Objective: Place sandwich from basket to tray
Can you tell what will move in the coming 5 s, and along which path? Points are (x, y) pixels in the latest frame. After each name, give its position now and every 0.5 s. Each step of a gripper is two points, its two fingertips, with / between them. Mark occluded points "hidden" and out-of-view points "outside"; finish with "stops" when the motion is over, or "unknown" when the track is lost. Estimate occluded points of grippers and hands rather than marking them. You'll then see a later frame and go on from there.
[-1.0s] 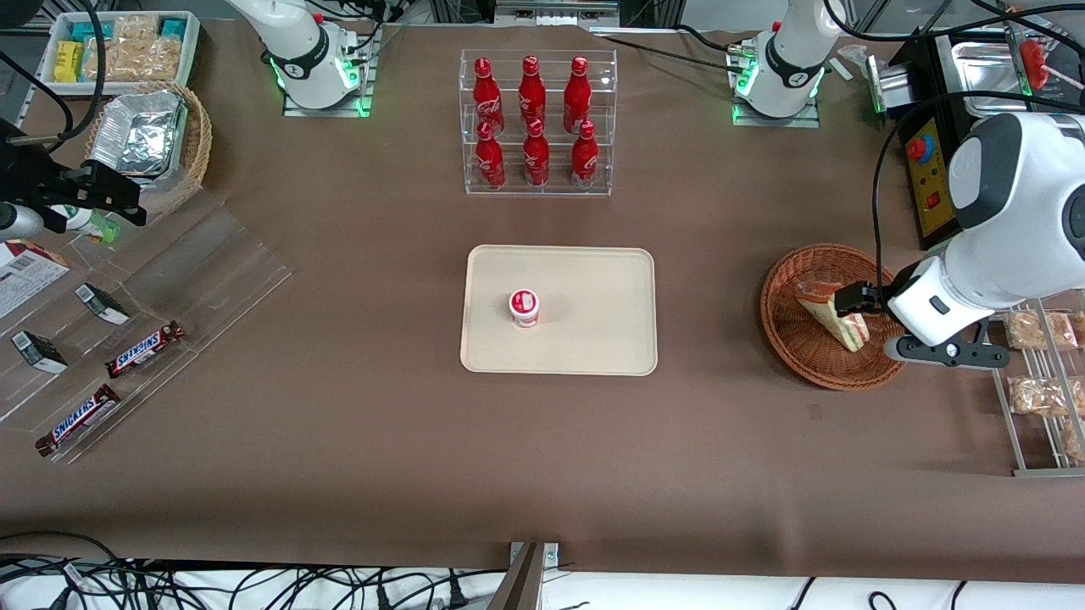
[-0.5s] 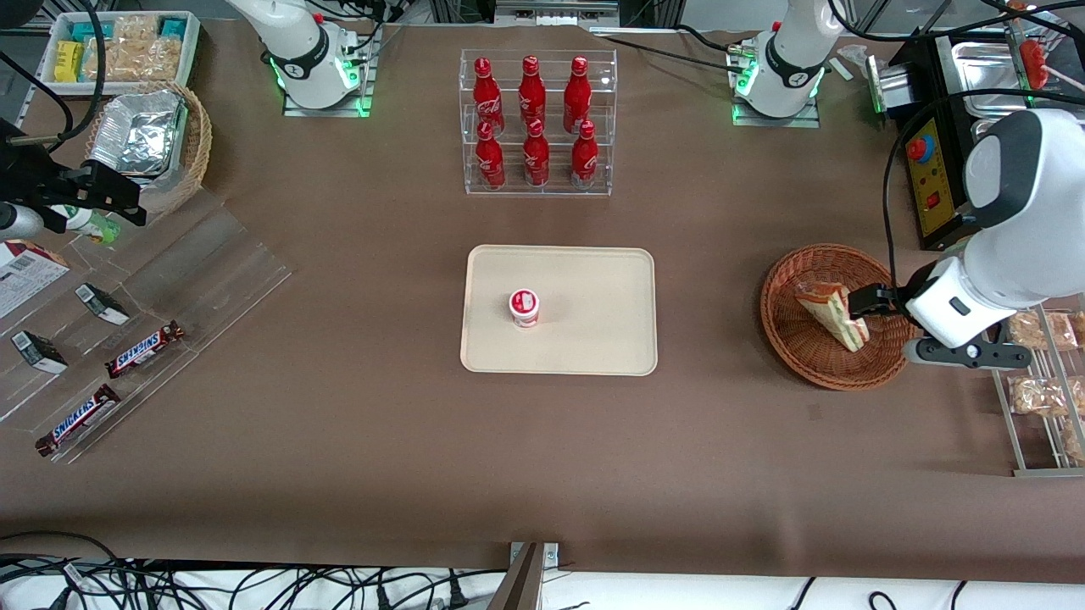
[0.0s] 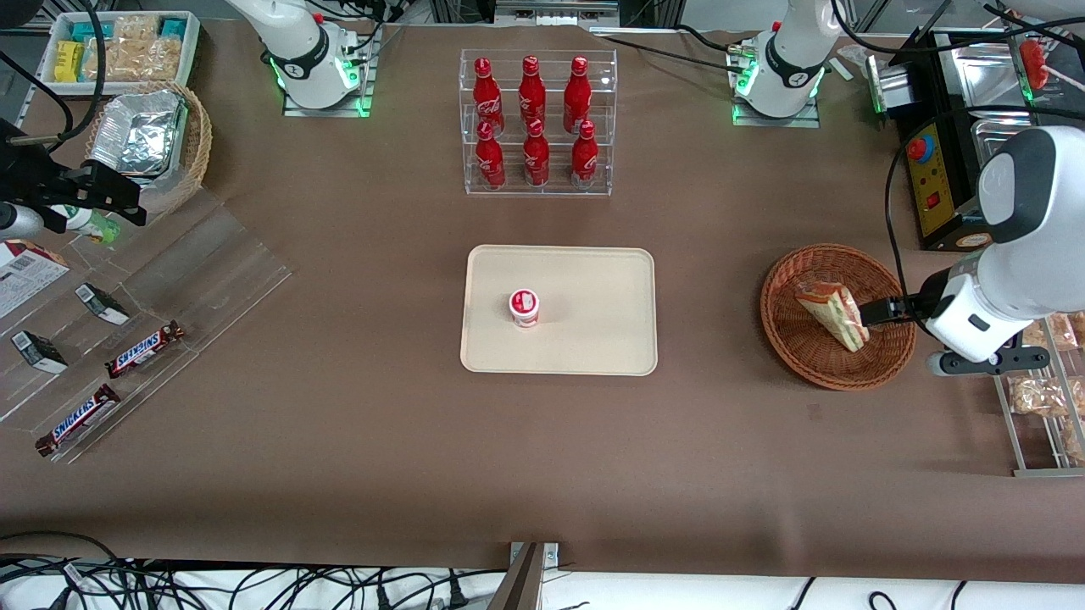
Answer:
wrapped triangular sandwich: (834, 315) (834, 315) (834, 315) (834, 315) (834, 315) (834, 315) (834, 315) (834, 315) (838, 319) (825, 315) (771, 302)
gripper: (866, 320)/(924, 315) (863, 339)/(909, 312) (838, 335)/(876, 306) (829, 323)/(864, 292) (815, 319)/(850, 289) (816, 313)/(853, 284) (820, 314)/(852, 286) (826, 310)/(842, 295) (833, 310)/(845, 300) (832, 302)/(847, 293) (765, 283)/(782, 278)

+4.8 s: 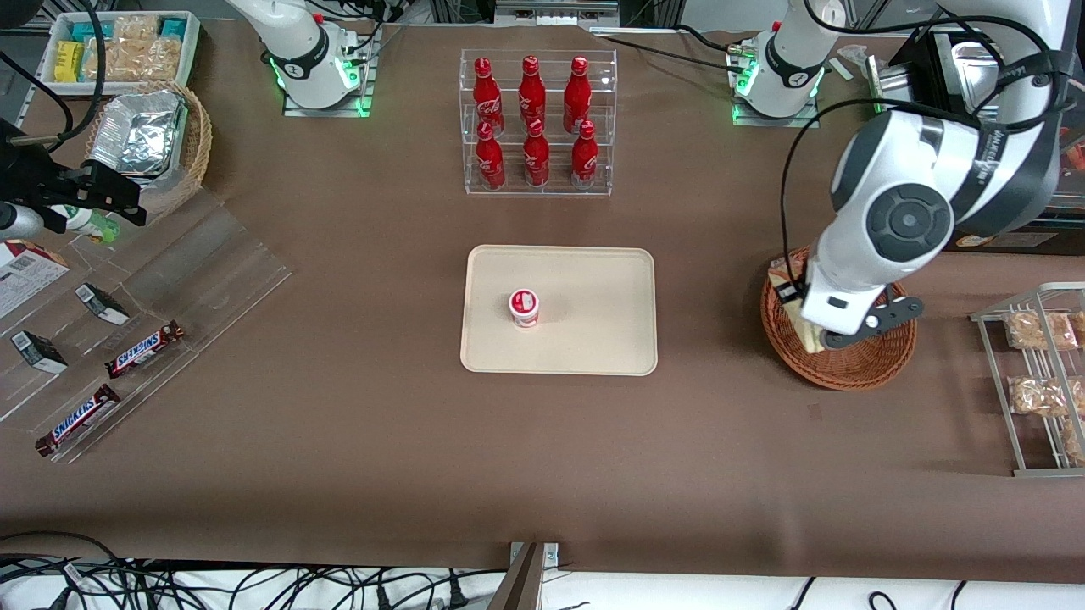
wrapped triangular sandwich: (800, 308) (709, 290) (638, 295) (622, 303) (612, 309) stops
gripper: (795, 291)/(812, 284) (699, 265)/(717, 262) (629, 272)/(645, 271) (613, 285)/(628, 283) (603, 292)/(617, 289) (600, 292)/(615, 290) (591, 293)/(624, 288) (610, 305)/(658, 294) (644, 305)/(697, 292) (726, 301)/(786, 295) (833, 293)/(896, 294)

